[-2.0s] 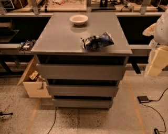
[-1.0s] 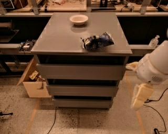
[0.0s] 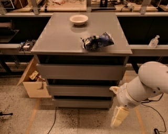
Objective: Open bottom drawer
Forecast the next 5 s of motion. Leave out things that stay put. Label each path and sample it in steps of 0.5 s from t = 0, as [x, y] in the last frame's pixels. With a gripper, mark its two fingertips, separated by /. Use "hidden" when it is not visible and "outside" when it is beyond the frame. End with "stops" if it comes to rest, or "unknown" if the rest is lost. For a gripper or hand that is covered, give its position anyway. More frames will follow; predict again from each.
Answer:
robot gripper: [110, 88]/[113, 126] [109, 92]/[111, 126] [109, 96]/[110, 127] [108, 100]/[107, 129] [107, 102]/[106, 129] [106, 102]/[105, 128] [105, 103]/[104, 127] [104, 102]/[103, 125] [101, 102]/[100, 124] [98, 101]/[97, 122] [95, 98]/[95, 119]

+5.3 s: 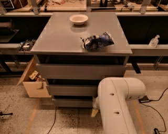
gray drawer: [82, 102] [82, 102] [82, 103] [82, 109] [82, 110] [82, 109] [82, 111] [82, 112] stops
robot gripper: [93, 97]/[93, 116] [91, 98]/[91, 114] [91, 99]/[91, 110] [93, 110]/[93, 118] [94, 113]/[93, 120] [94, 113]/[93, 119] [94, 115]/[93, 121] [94, 119]/[94, 125] [94, 120]/[94, 126] stops

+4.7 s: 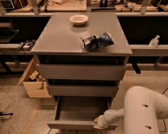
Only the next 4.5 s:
robot gripper: [94, 121]/[94, 127] [94, 121]/[94, 127] [94, 121]/[94, 127] [94, 121]/[94, 127] [94, 121]/[94, 127] [94, 121]/[94, 128] [94, 121]/[94, 131] [97, 116]/[97, 133] [99, 114]/[98, 133] [99, 112]/[99, 133]

